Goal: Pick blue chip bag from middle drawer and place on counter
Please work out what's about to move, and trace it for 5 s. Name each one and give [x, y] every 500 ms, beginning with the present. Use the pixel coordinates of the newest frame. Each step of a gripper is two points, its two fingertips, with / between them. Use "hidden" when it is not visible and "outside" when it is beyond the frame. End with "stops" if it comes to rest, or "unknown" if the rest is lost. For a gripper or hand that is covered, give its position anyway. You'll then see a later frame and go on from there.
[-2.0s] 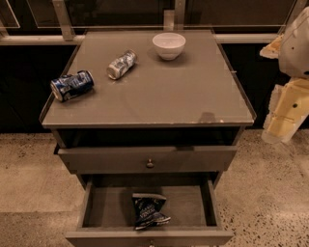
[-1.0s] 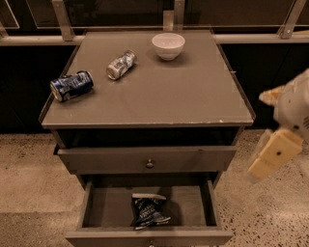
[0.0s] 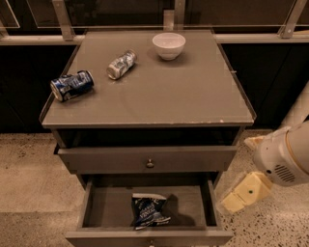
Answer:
robot gripper: [221, 210]/[245, 141] [202, 217]/[235, 155] [199, 216]/[233, 159] [189, 223]/[222, 172] [180, 228]/[212, 182] [176, 229]/[207, 186] [165, 228]/[194, 191] [163, 229]/[192, 192] [159, 228]/[186, 193] [156, 228]/[183, 195] [154, 228]/[181, 195]

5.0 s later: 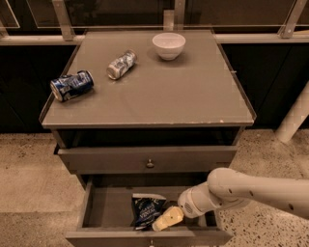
blue chip bag: [150, 211] [150, 211] [150, 211] [150, 211] [150, 211] [150, 208] [150, 206] [150, 205] [150, 205] [151, 205] [153, 205]
robot gripper: [154, 228]/[181, 195] [150, 226]/[176, 196] [146, 225]/[171, 196] [142, 224]/[167, 197] [139, 226]/[163, 199] [141, 223]/[159, 203] [144, 220]/[156, 206] [147, 217]/[155, 207] [150, 214]/[154, 209] [153, 215]/[157, 209] [155, 217]/[161, 209]

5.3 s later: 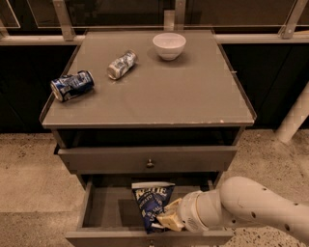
blue chip bag: [154, 205] [152, 205] [154, 205] [156, 206] [156, 208] [157, 191] [160, 164] [163, 132] [167, 108] [171, 93] [174, 80]
robot gripper: [157, 218]/[163, 209] [157, 219]/[162, 210] [163, 222]/[169, 211] [170, 227]/[175, 214] [169, 230]/[174, 216] [173, 212]/[177, 197] [178, 183]/[182, 168] [184, 149]/[188, 133] [186, 122]/[190, 106] [186, 107]/[191, 93] [184, 96]/[192, 82]

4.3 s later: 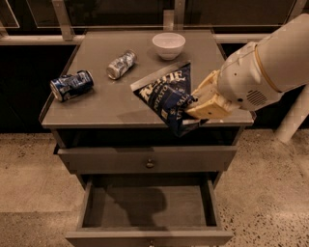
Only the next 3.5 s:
blue chip bag: [170, 97] [173, 84] [174, 80] [173, 80] [172, 80] [172, 81] [171, 82] [169, 85]
robot gripper: [186, 110]/[191, 96] [185, 99]/[192, 86] [183, 94]/[191, 81] [182, 92]/[189, 80] [181, 89]/[187, 79] [180, 90]/[187, 80] [179, 92]/[186, 81] [177, 93]/[184, 82]

